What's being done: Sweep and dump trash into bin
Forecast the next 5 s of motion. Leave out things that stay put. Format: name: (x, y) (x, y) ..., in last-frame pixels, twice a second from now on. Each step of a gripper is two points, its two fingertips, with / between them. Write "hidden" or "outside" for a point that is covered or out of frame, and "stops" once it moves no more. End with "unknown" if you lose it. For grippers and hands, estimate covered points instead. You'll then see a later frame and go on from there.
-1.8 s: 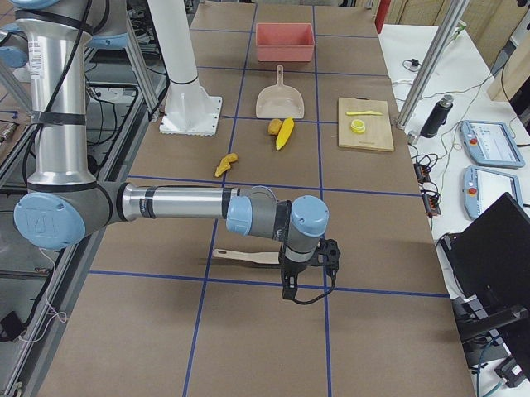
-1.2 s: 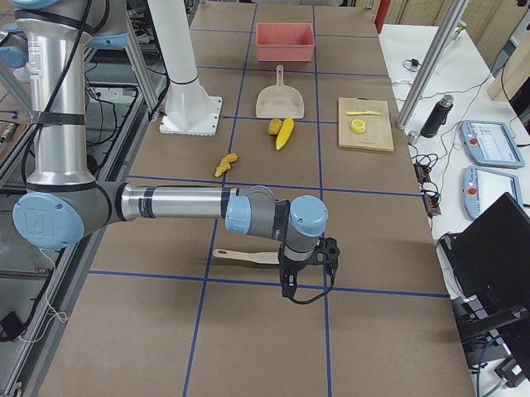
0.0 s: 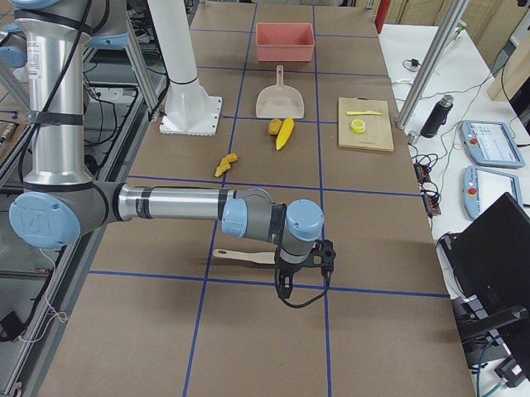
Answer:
robot's left gripper: outside outside outside/(290, 1) (309, 17)/(302, 22) (314, 33)/(304, 38) (317, 37)/(303, 41) (316, 44)/(299, 45) (309, 56)/(291, 57) (301, 65)/(283, 65) (298, 75)/(281, 74) (299, 70)/(281, 69)
robot's right gripper: (283, 262)/(282, 292) (282, 263)/(280, 293) (280, 265)/(278, 295) (280, 265)/(278, 294) (277, 266)/(275, 296) (274, 266)/(272, 296) (253, 254)/(248, 282) (234, 243)/(229, 269) (228, 242)/(223, 266) (226, 246)/(222, 269) (228, 249)/(225, 266)

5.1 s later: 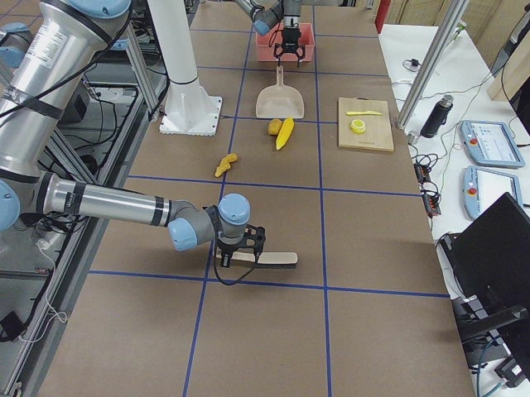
beige hand brush: (256, 259) (258, 244) (261, 230) (257, 214) (249, 197) (235, 186) (216, 179) (211, 171) (214, 163) (222, 153) (230, 143)
toy ginger root: (225, 165) hidden hidden hidden hidden hidden (225, 165) (226, 164) (228, 162) (231, 159) (235, 156)
robot's left gripper: (298, 69)/(281, 69) (296, 73)/(280, 72) (292, 80)/(276, 79) (290, 85)/(274, 84) stops
robot's right gripper: (228, 251)/(225, 265) (229, 251)/(228, 258) (229, 223)/(227, 230) (227, 194)/(223, 200) (219, 171)/(215, 176) (202, 152)/(197, 156) (188, 146)/(183, 150) (187, 144)/(182, 147) (193, 135)/(189, 138) (206, 118)/(201, 121) (218, 109)/(214, 111)

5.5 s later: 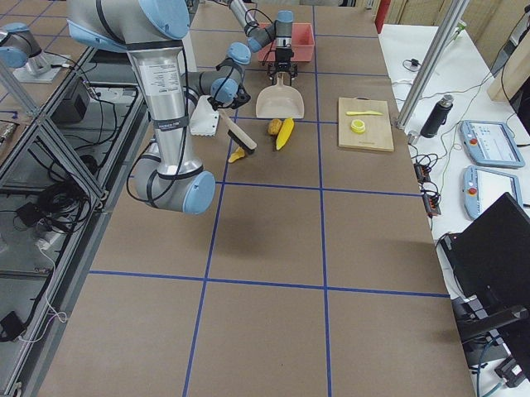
beige hand brush: (238, 133) (233, 140) (228, 147) (226, 150) (233, 142) (239, 134) (247, 127) (252, 125) (251, 131) (251, 136) (253, 138)
toy ginger root: (238, 153) (240, 152) (242, 151) (245, 149) (252, 146) (259, 144) (263, 142) (264, 141) stops
robot's right gripper: (218, 110)/(213, 112) (205, 129)/(201, 131) (201, 133)/(197, 136) (206, 130)/(202, 132) (214, 121)/(210, 123) (221, 113)/(217, 115) (226, 105)/(222, 107) (230, 110)/(226, 112) (227, 122)/(224, 125) (221, 129)/(219, 133) (225, 128)/(223, 132)

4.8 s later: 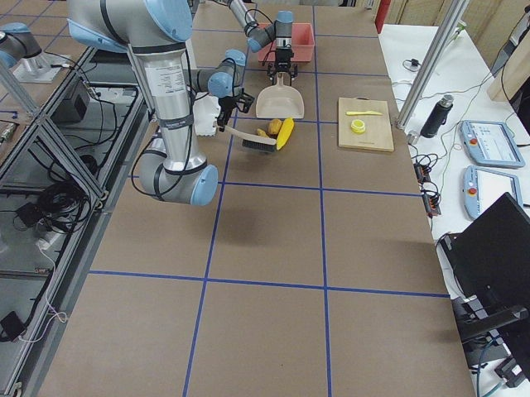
beige hand brush: (251, 140) (257, 136) (262, 126) (266, 114) (269, 112) (270, 113) (272, 118) (275, 137) (279, 136) (283, 133) (284, 117)
toy ginger root: (264, 137) (267, 137) (269, 129) (270, 122) stops
brown toy potato: (275, 127) (275, 127) (279, 120) (283, 112) (284, 109) (285, 108) stops
yellow toy corn cob: (285, 133) (286, 133) (289, 132) (294, 130) (295, 130) (294, 130) (294, 130) (294, 130) (294, 127) (295, 124) (296, 117)
robot's right gripper: (223, 129)/(221, 132) (230, 125)/(228, 128) (236, 115)/(234, 118) (242, 103)/(240, 106) (245, 93)/(243, 96) (250, 88)/(248, 91) (245, 108)/(243, 112) (249, 130)/(248, 134) (256, 136)/(255, 140) (261, 123)/(260, 126) (261, 111)/(260, 114)

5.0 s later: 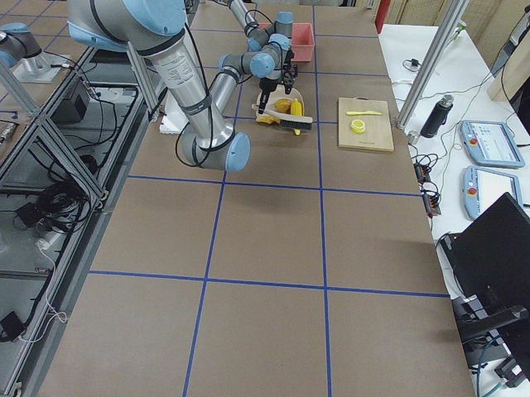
beige hand brush: (284, 117) (283, 106) (285, 110) (286, 119) (281, 115) (275, 112) (273, 109) (273, 106) (277, 123) (281, 144) (285, 164)
yellow toy corn cob: (296, 117) (296, 116) (297, 115) (297, 112) (295, 107) (293, 103) stops
robot's right gripper: (261, 112)/(260, 115) (261, 97)/(260, 101) (262, 96)/(261, 100) (261, 118)/(260, 121) (250, 121)/(250, 124) (249, 109)/(248, 112) (248, 101)/(248, 104) (250, 99)/(250, 102) (249, 107)/(248, 110) (257, 133)/(257, 137) (258, 163)/(257, 167)

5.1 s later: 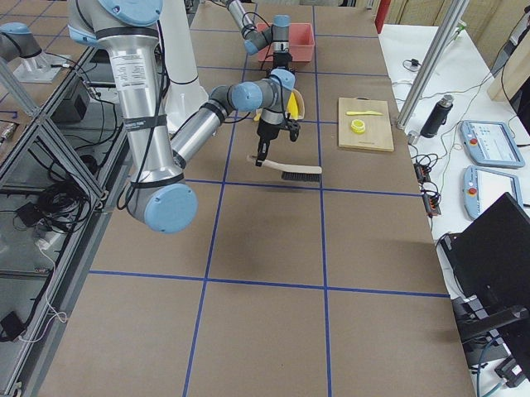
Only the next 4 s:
beige hand brush: (286, 169) (277, 204) (268, 237) (264, 247) (259, 257) stops
robot's right gripper: (257, 171)/(257, 175) (250, 203)/(250, 209) (238, 233)/(238, 240) (230, 255)/(230, 262) (229, 257)/(228, 264) (230, 250)/(228, 267) (231, 244)/(229, 269) (231, 248)/(229, 270) (229, 256)/(229, 263)

